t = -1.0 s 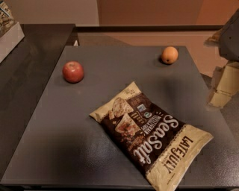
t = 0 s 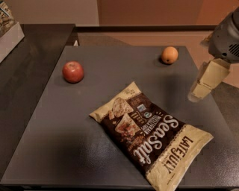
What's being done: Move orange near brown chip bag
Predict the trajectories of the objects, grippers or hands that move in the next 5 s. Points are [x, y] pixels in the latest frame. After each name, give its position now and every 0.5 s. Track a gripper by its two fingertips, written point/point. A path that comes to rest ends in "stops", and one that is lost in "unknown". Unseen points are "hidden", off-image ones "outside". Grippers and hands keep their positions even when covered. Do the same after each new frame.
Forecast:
orange: [170, 55] [170, 55] [170, 55] [170, 55] [170, 55] [170, 55] [170, 55] [170, 55] [173, 53] [168, 56] [161, 69]
robot gripper: [193, 99]/[202, 44] [178, 85]/[197, 42] [171, 76]/[193, 41] [166, 71]/[189, 41] [162, 68]/[186, 42] [159, 67]/[182, 43] [159, 65]/[180, 45] [164, 61]/[171, 50] [167, 60]/[173, 48] [164, 65]/[169, 51] [158, 78]/[161, 61]

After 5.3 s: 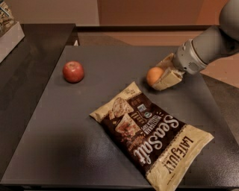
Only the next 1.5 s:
orange: [156, 77] [155, 80] [154, 84] [153, 86]
robot gripper: [155, 87]/[156, 68] [154, 91]/[155, 71] [153, 95]/[154, 74] [152, 97]/[153, 76]

